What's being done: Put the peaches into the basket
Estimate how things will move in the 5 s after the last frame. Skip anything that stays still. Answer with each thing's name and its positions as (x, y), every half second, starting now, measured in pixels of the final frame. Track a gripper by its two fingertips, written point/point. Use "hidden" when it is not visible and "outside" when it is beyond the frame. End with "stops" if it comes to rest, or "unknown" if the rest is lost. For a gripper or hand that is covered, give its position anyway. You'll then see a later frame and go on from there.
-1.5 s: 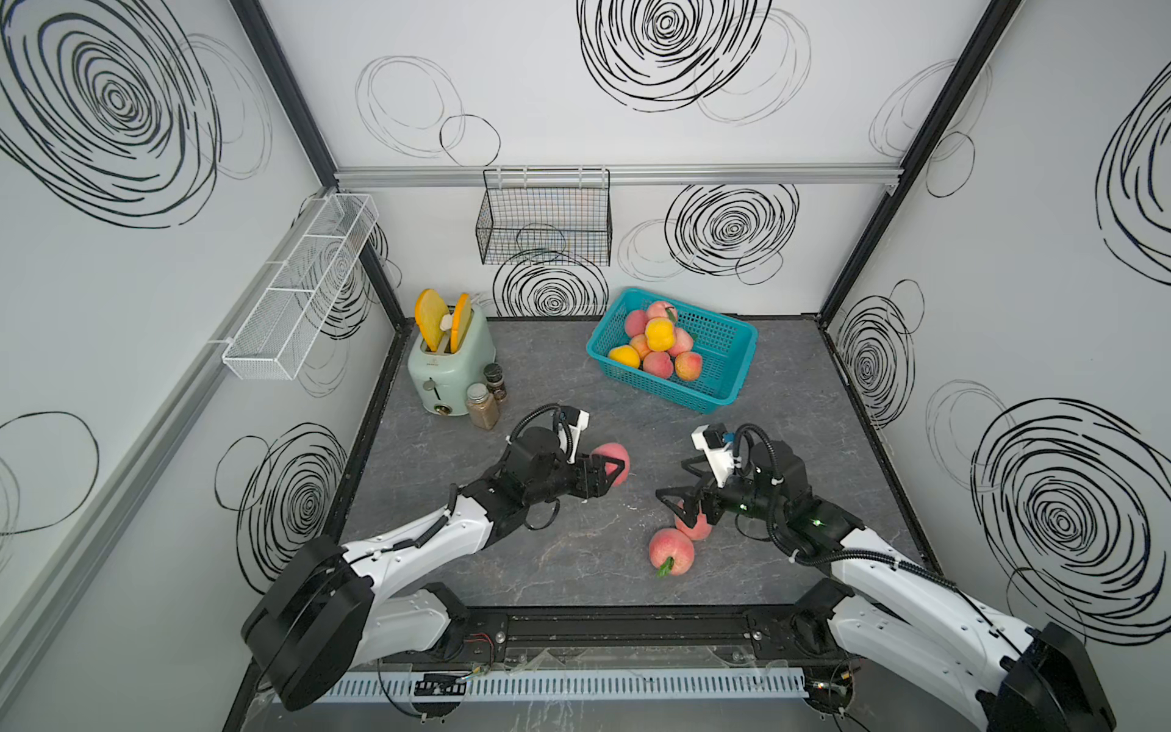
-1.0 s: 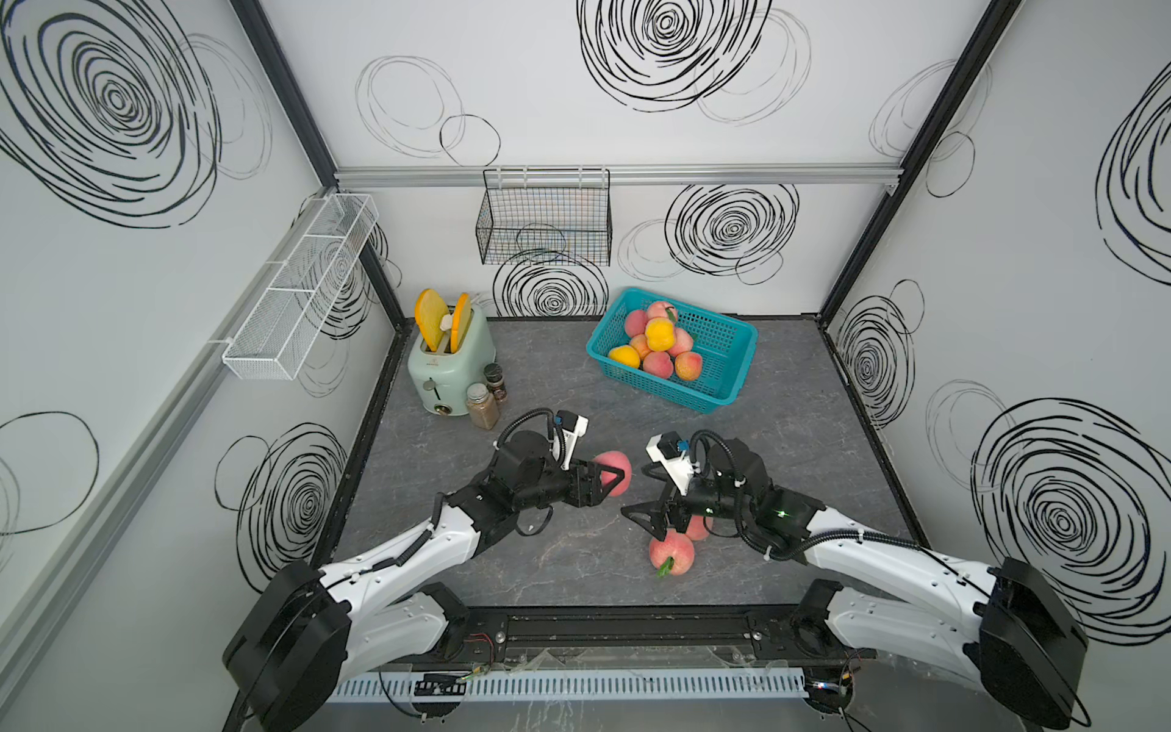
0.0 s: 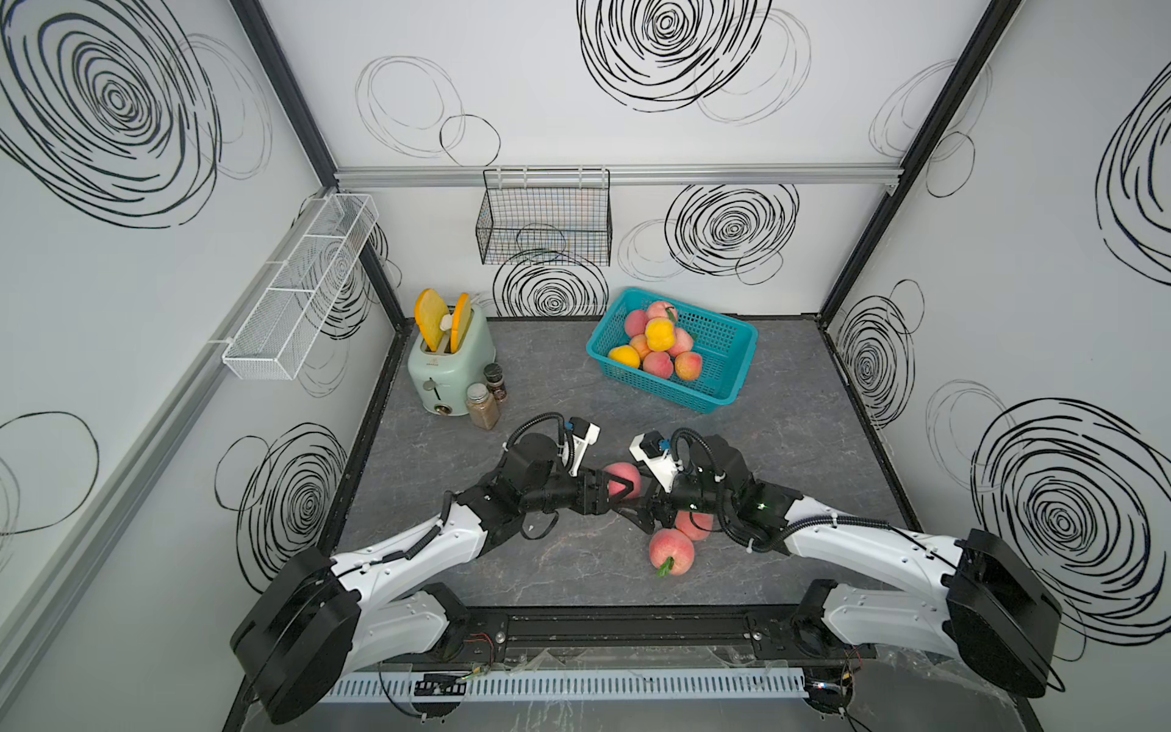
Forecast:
pink peach: (620, 483) (622, 478) (625, 473) (640, 443) (677, 375) (689, 343) (707, 336) stops
left gripper: (633, 485)/(626, 478) (631, 481)/(622, 471) (629, 477)/(619, 465) (622, 468)/(612, 457) (609, 454)/(602, 448) (628, 442)/(618, 437) (636, 431)/(627, 426) stops
right gripper: (609, 503)/(631, 465) (611, 497)/(633, 462) (612, 491)/(634, 459) (627, 458)/(649, 432) (662, 386)/(684, 370) (673, 351)/(693, 337) (692, 341)/(708, 329) stops

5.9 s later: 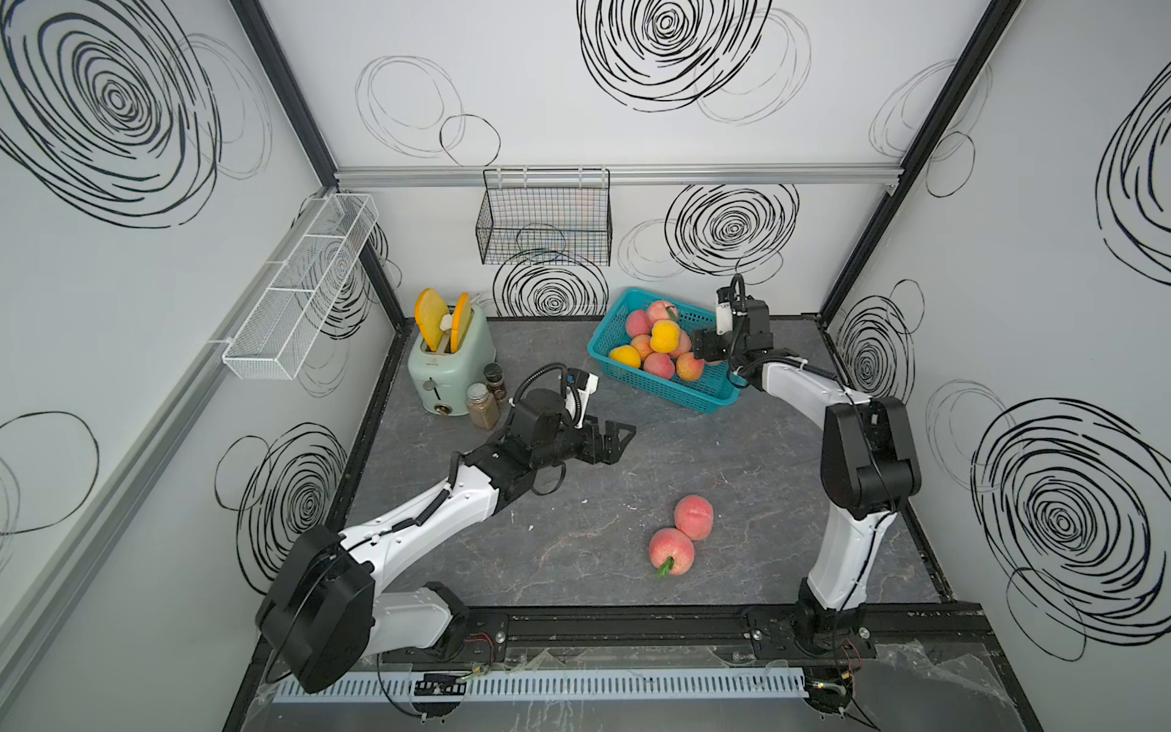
peach with green leaf: (671, 551) (671, 551) (671, 551) (671, 551) (673, 551) (675, 551) (675, 551) (665, 541) (635, 514) (604, 480) (616, 489)
left gripper: (637, 430)/(628, 423) (639, 474)/(629, 467) (658, 537)/(648, 527) (679, 560)/(666, 547) (689, 561)/(674, 545) (696, 562)/(679, 541) (697, 562)/(681, 538) (685, 550)/(671, 532) (652, 522)/(642, 510) (618, 484)/(611, 474) (631, 493)/(623, 483)
right gripper: (690, 340)/(704, 329) (677, 379)/(696, 374) (683, 430)/(707, 429) (687, 455)/(720, 444) (689, 471)/(720, 460) (690, 480)/(719, 470) (692, 481)/(719, 470) (690, 480)/(719, 468) (675, 485)/(703, 465) (644, 504)/(667, 467) (630, 517)/(653, 475)

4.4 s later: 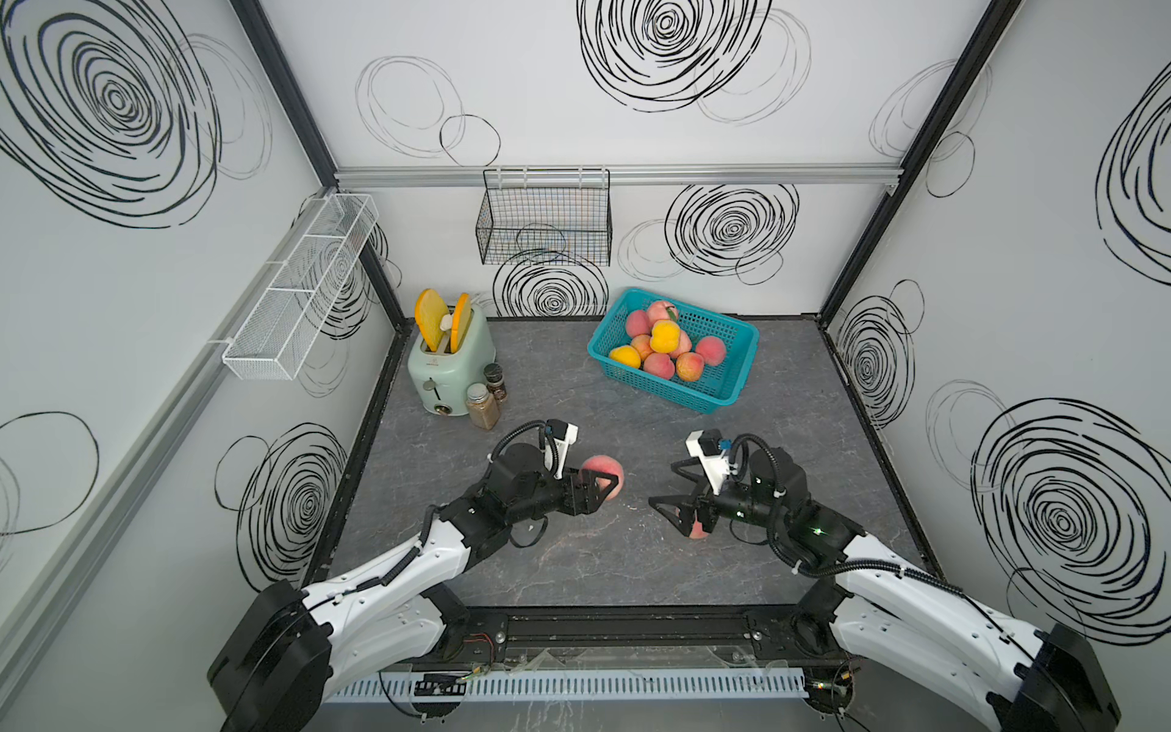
peach with green leaf: (602, 478) (613, 488) (630, 493) (636, 493) (637, 492) (653, 454) (675, 395) (704, 350) (708, 338) (705, 332) (701, 327)
left gripper: (617, 481)/(609, 472) (628, 492)/(620, 482) (646, 499)/(636, 487) (654, 500)/(642, 487) (656, 500)/(641, 484) (636, 471)/(624, 461) (624, 449)/(615, 443) (633, 442)/(624, 437) (641, 432)/(632, 427) stops
right gripper: (648, 500)/(671, 465) (631, 516)/(654, 474) (627, 518)/(649, 477) (627, 513)/(648, 479) (628, 511)/(648, 479) (642, 470)/(664, 444) (661, 407)/(683, 387) (689, 360)/(708, 344) (695, 344)/(712, 331) (692, 339)/(709, 326) (689, 334)/(705, 321)

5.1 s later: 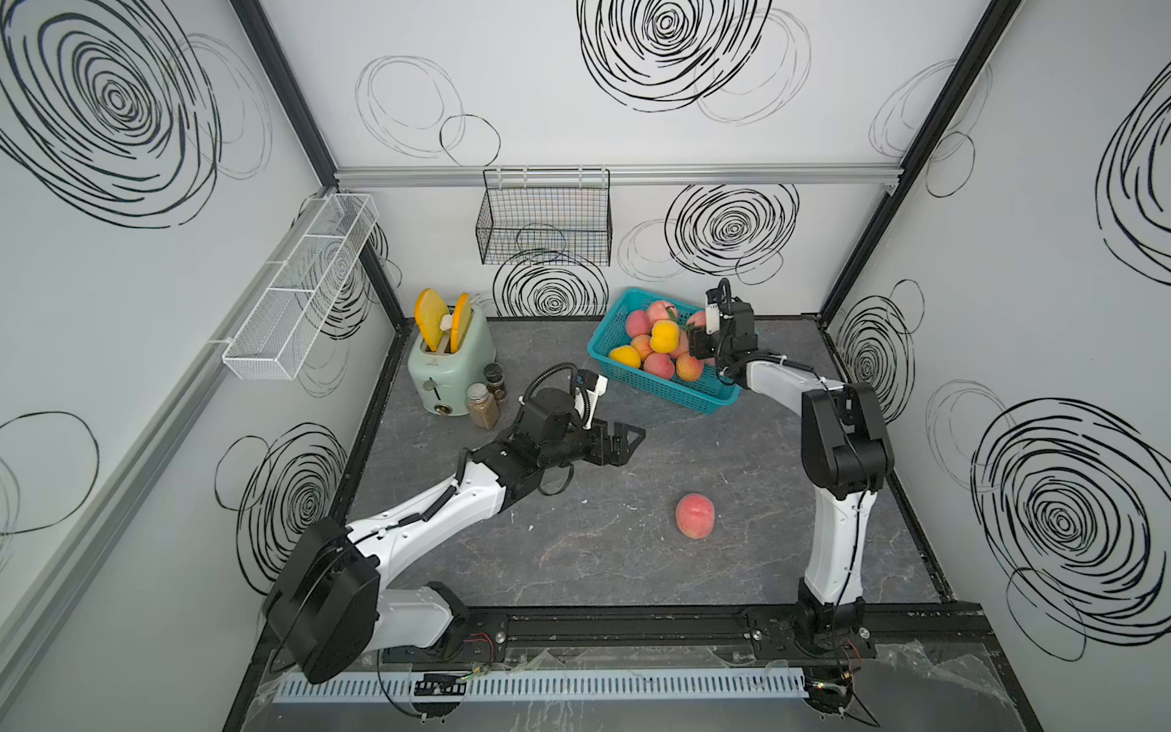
left gripper: (646, 432)/(637, 426) (647, 428)/(638, 423) (645, 427)/(636, 422) (643, 426)/(633, 421) (642, 434)/(633, 428) (645, 452)/(636, 445) (647, 470)/(638, 463) (646, 481)/(637, 474) (658, 520)/(647, 511) (668, 552)/(655, 540) (668, 558)/(657, 547)
right gripper: (688, 333)/(704, 320) (684, 337)/(703, 326) (682, 337)/(703, 326) (685, 334)/(705, 324) (684, 350)/(704, 345) (675, 401)/(698, 402) (679, 434)/(704, 436) (679, 460)/(708, 460) (676, 488)/(710, 485) (675, 513)/(710, 504) (674, 519)/(710, 508)

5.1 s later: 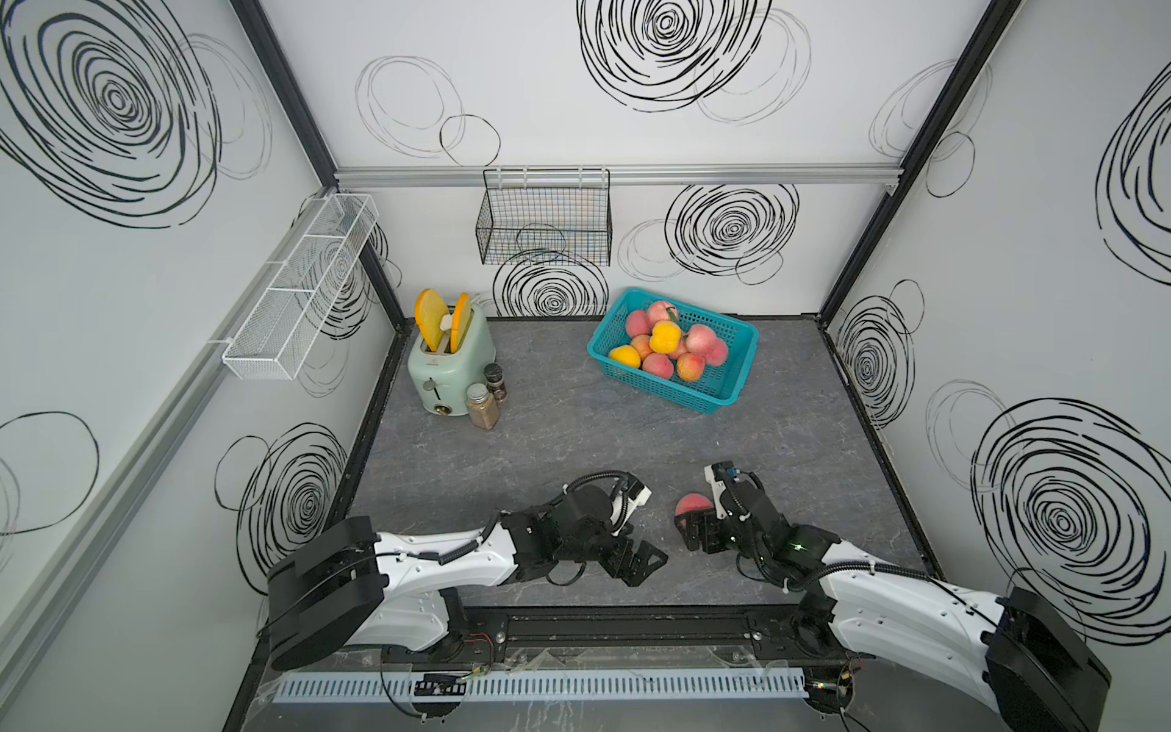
pink peach: (693, 516) (692, 514) (692, 508) (693, 485) (699, 445) (710, 393) (707, 363) (697, 359) (691, 360) stops
left gripper: (668, 558)/(657, 547) (667, 557)/(656, 546) (662, 551)/(651, 540) (653, 529)/(642, 518) (640, 487)/(629, 479) (648, 459)/(639, 452) (658, 431)/(648, 425) (656, 422)/(647, 417) stops
right gripper: (673, 520)/(710, 509) (671, 519)/(708, 506) (671, 514)/(708, 501) (672, 492)/(710, 480) (679, 450)/(715, 441) (692, 399)/(725, 392) (689, 370)/(721, 363) (681, 362)/(712, 357) (675, 363)/(706, 358) stops

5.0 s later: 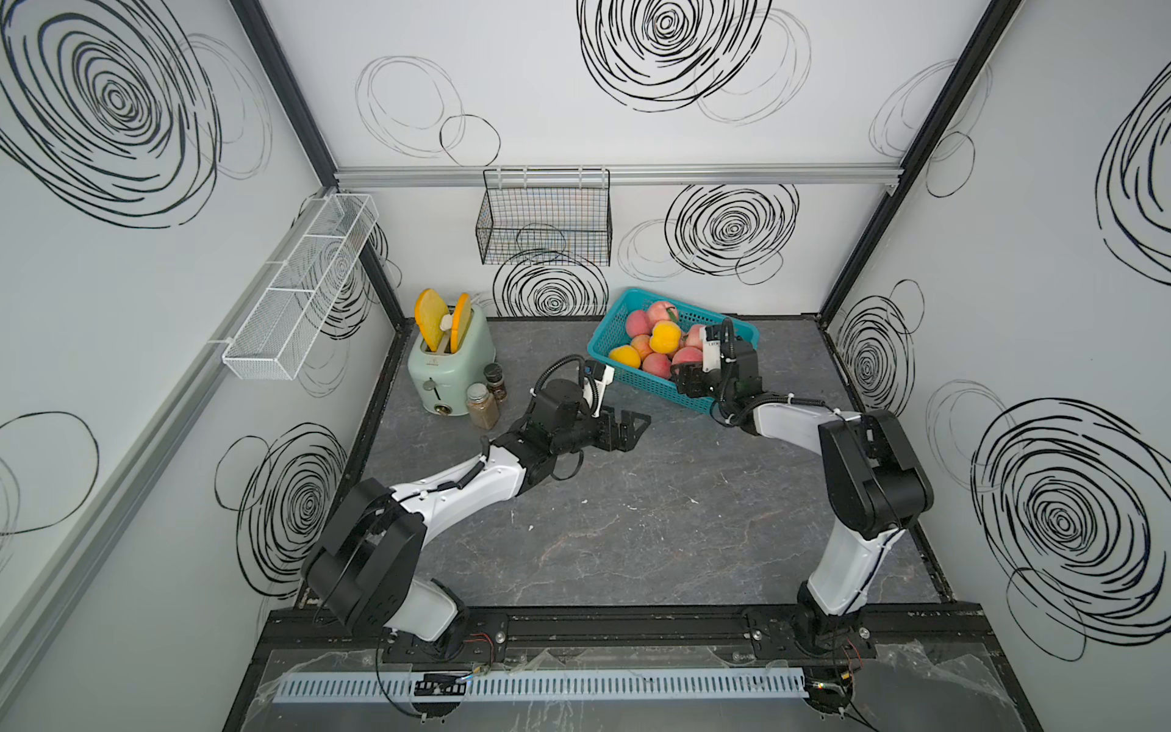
pink peach: (688, 364) (688, 362) (687, 362) (686, 362) (689, 367) (695, 376) (700, 385) stops
left gripper: (651, 419)/(642, 414) (651, 419)/(642, 414) (651, 419)/(642, 414) (651, 419)/(642, 414) (642, 417)/(632, 412) (626, 414)/(615, 410) (610, 411)/(598, 407) (552, 418)/(535, 421) (509, 432)/(493, 444) (497, 431)/(485, 443) (482, 424)/(471, 435)
right gripper: (671, 368)/(704, 362) (671, 366)/(704, 361) (671, 367)/(704, 361) (670, 368)/(704, 361) (673, 371)/(706, 365) (679, 377)/(709, 372) (686, 382)/(712, 380) (716, 402)/(738, 408) (741, 420)/(762, 434) (740, 419)/(761, 433) (750, 417)/(770, 432)

